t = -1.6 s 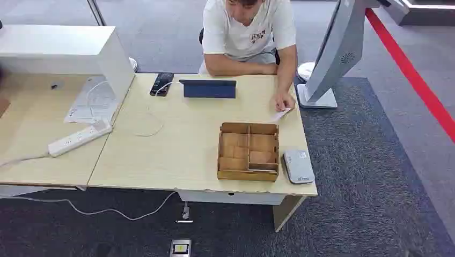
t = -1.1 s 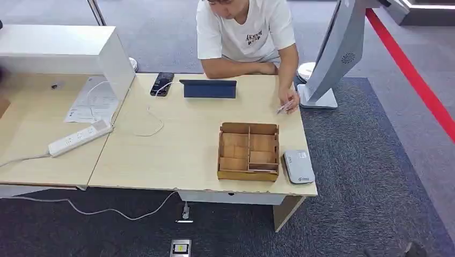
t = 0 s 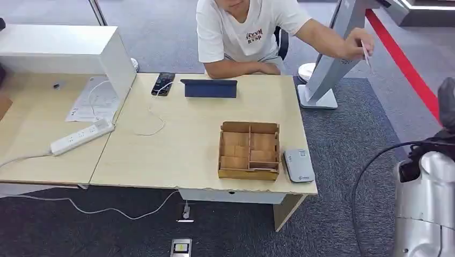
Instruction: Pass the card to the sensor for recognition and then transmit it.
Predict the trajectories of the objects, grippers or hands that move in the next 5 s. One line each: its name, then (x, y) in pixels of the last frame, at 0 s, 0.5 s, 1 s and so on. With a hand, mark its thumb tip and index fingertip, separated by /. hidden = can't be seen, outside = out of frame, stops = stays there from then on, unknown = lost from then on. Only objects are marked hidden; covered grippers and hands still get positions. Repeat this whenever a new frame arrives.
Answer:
white ID card: (368, 57) (352, 60) (336, 64) (334, 65) (342, 65) (347, 70) (352, 83) (358, 112) (350, 149) (333, 156) (322, 153)
robot hand: (444, 92)/(452, 78) (403, 80)/(415, 58) (363, 69)/(378, 38) (345, 65)/(356, 35) (344, 67)/(345, 50) (347, 73)/(343, 63) (353, 85)/(348, 76) (359, 116)/(355, 107) (351, 152)/(348, 144) (336, 158)/(333, 150) (325, 155)/(323, 147)
human hand on the left: (274, 66)/(280, 73) (275, 65)/(281, 73) (276, 65)/(281, 73) (277, 65)/(282, 72) (277, 65)/(282, 72) (274, 64)/(279, 72) (270, 64)/(275, 72) (268, 64)/(272, 72) stops
human hand on the right: (363, 52)/(370, 53) (347, 55)/(355, 56) (331, 59)/(339, 60) (327, 58)/(334, 59) (329, 58)/(336, 57) (300, 82)/(306, 81) (259, 112)/(263, 115) (255, 115)/(258, 119) stops

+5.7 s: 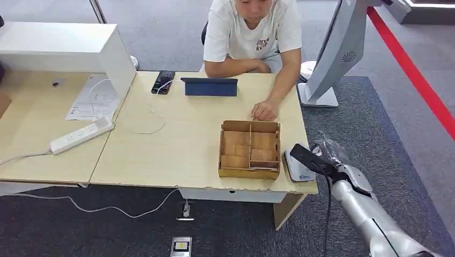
white ID card: (309, 155) (306, 156) (310, 148) (322, 110) (330, 72) (305, 80) (290, 85) (281, 90) (276, 94) (271, 97) (271, 97)
robot hand: (314, 157)/(311, 149) (311, 160)/(309, 153) (314, 150)/(312, 143) (328, 110)/(325, 101) (330, 74)/(328, 62) (310, 77)/(309, 63) (299, 86)/(306, 56) (290, 98)/(301, 62) (283, 112)/(296, 76) (277, 126)/(291, 91) (276, 139)/(285, 105)
human hand on the right: (252, 116)/(255, 119) (252, 115)/(256, 119) (258, 110)/(260, 117) (281, 87)/(280, 101) (303, 64)/(300, 81) (300, 72)/(299, 83) (288, 79)/(290, 88) (280, 89)/(284, 96) (275, 100)/(279, 106) (269, 112)/(274, 116) (269, 113)/(273, 116)

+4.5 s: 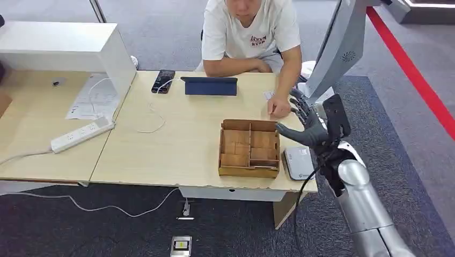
robot hand: (277, 126)/(291, 91) (276, 139)/(285, 105) (275, 153)/(280, 119) (279, 156)/(291, 124) (277, 162)/(289, 131) (274, 166)/(285, 136) (267, 168)/(276, 138) (259, 170)/(267, 138) (251, 172)/(257, 138) (249, 173)/(254, 138) (255, 171)/(260, 138)

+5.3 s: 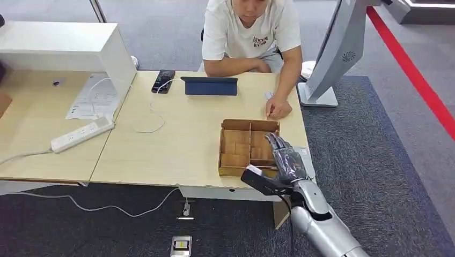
orange patterned card: (263, 168) (263, 168) (263, 168) (263, 168) (263, 168) (263, 168) (265, 165) (272, 156) (294, 115) (304, 95) (303, 63)
robot hand: (259, 169)/(265, 136) (257, 170)/(262, 138) (257, 170)/(262, 138) (257, 170)/(261, 139) (258, 171)/(263, 140) (262, 171)/(264, 151) (267, 170)/(267, 160) (275, 160)/(274, 150) (301, 118)/(297, 106) (312, 98)/(308, 86) (318, 65)/(314, 55)
human hand on the right: (267, 115)/(272, 118) (267, 115)/(272, 118) (267, 115)/(272, 118) (267, 115)/(272, 118) (267, 115)/(272, 118) (267, 115)/(272, 118) (267, 115)/(272, 118) (267, 114)/(272, 117) (270, 104)/(274, 112) (281, 86)/(284, 106) (300, 59)/(291, 72)

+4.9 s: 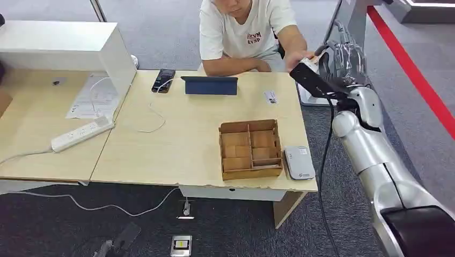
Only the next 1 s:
orange patterned card: (311, 61) (272, 72) (269, 54)
robot hand: (321, 62)/(316, 53) (307, 77)/(305, 64) (296, 72)/(305, 30)
human hand on the left: (267, 64)/(272, 72) (265, 63)/(269, 70) (270, 50)/(274, 59)
human hand on the right: (307, 56)/(296, 70) (269, 69)/(271, 79) (271, 50)/(271, 58)

